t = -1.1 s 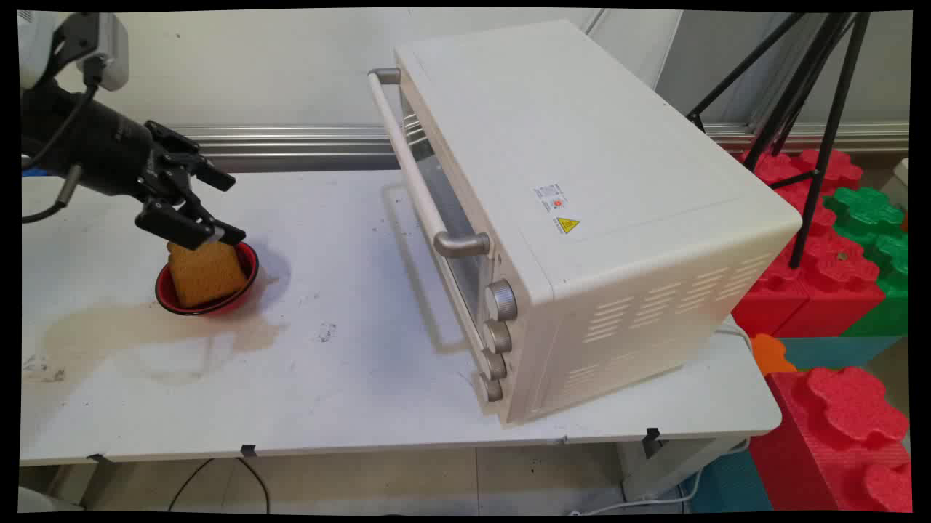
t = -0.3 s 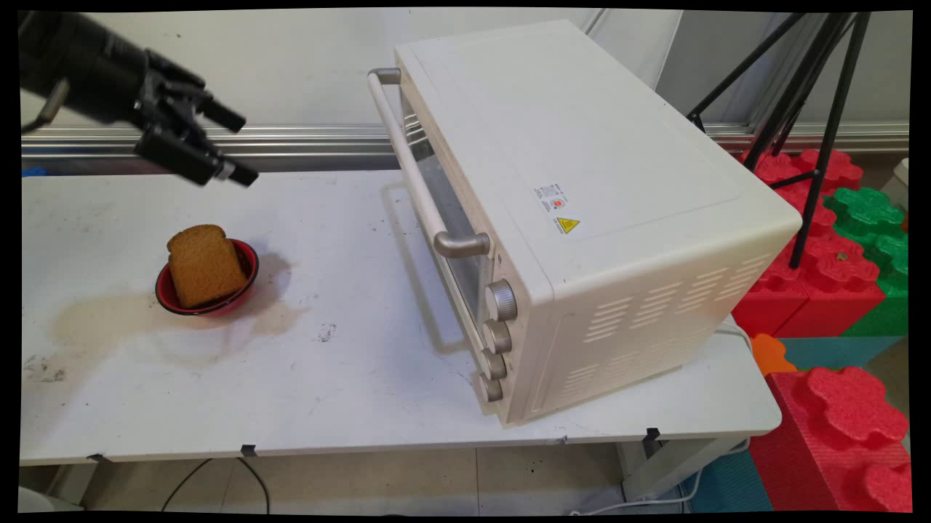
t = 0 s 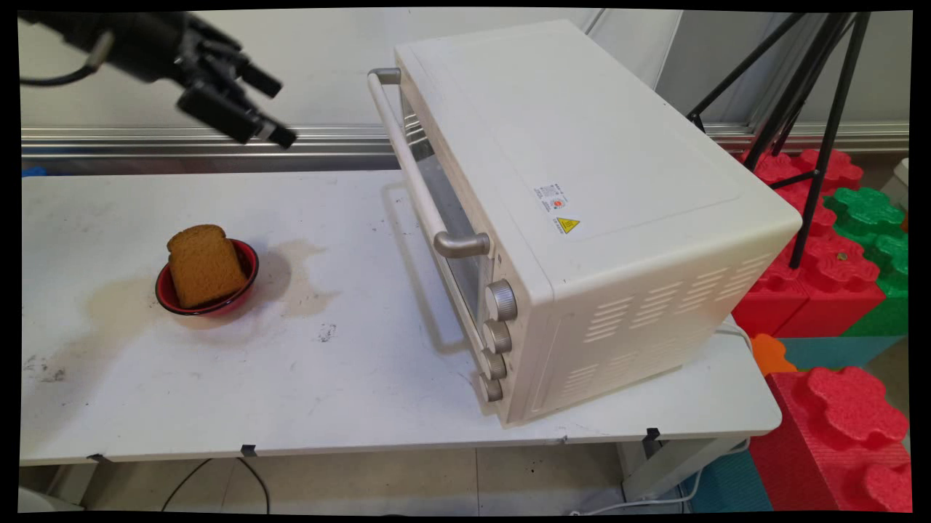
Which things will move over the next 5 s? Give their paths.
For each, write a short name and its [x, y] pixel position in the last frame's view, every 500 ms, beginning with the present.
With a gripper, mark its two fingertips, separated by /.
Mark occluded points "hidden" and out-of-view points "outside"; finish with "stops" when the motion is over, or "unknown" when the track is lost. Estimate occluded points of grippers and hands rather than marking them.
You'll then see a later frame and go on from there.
oven door with handle: [438, 209] [438, 209] [438, 209] [438, 209] [438, 209] [438, 209] [435, 210] [422, 215] [399, 225] [378, 240] [368, 254]
black robot gripper: [292, 141]/[278, 90] [348, 112]/[331, 66] [375, 115]/[364, 81] [391, 120]/[379, 93] [407, 125]/[394, 104] [421, 135]/[408, 118] [422, 152]/[409, 133] [401, 170]/[390, 149] [361, 199]/[351, 179] [326, 233]/[316, 214] [306, 264]/[298, 244]

